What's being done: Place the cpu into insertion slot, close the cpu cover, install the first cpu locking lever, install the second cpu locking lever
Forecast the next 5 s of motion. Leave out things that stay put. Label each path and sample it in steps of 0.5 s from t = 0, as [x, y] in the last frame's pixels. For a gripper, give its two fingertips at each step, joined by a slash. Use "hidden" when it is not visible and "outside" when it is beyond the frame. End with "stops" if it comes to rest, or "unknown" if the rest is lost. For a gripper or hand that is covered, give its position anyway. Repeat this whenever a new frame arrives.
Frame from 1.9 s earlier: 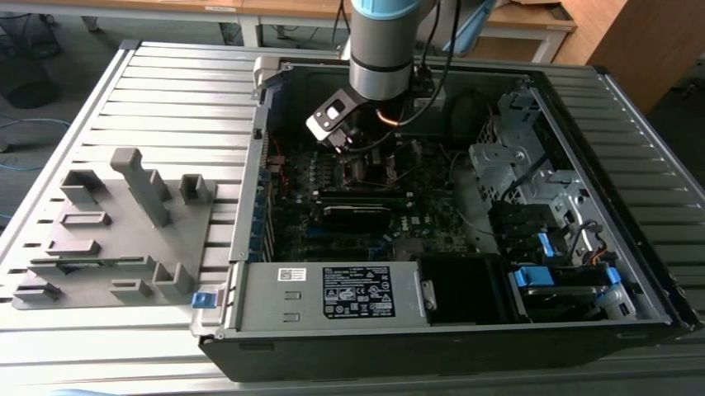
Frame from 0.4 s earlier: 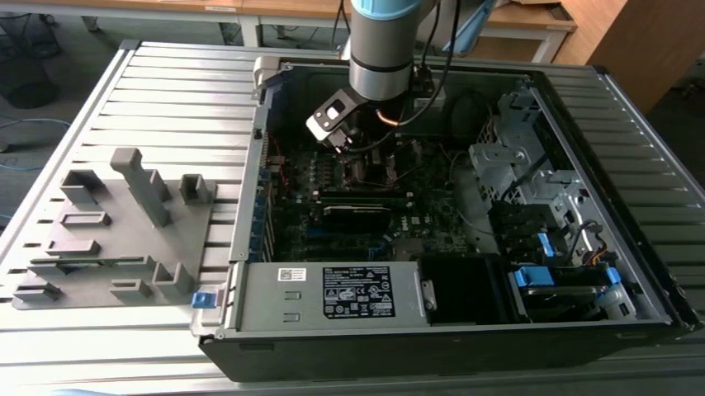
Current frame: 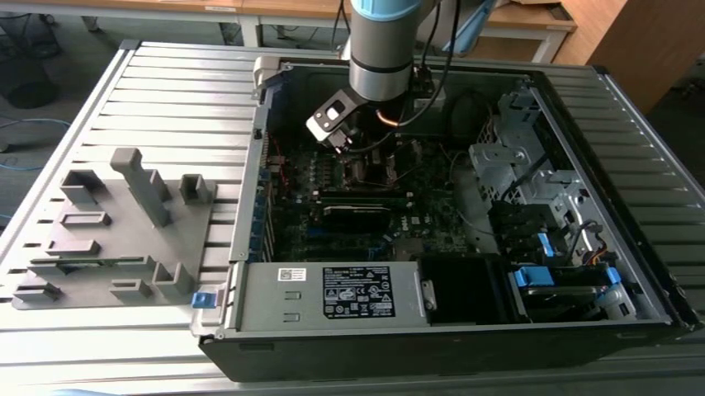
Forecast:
gripper: [372, 181]/[370, 161] [372, 182]/[370, 159] [372, 180]/[370, 158] [373, 177]/[370, 154] [373, 175]/[371, 152] [373, 175]/[371, 152] [373, 171]/[371, 157] [372, 167]/[372, 162] stops

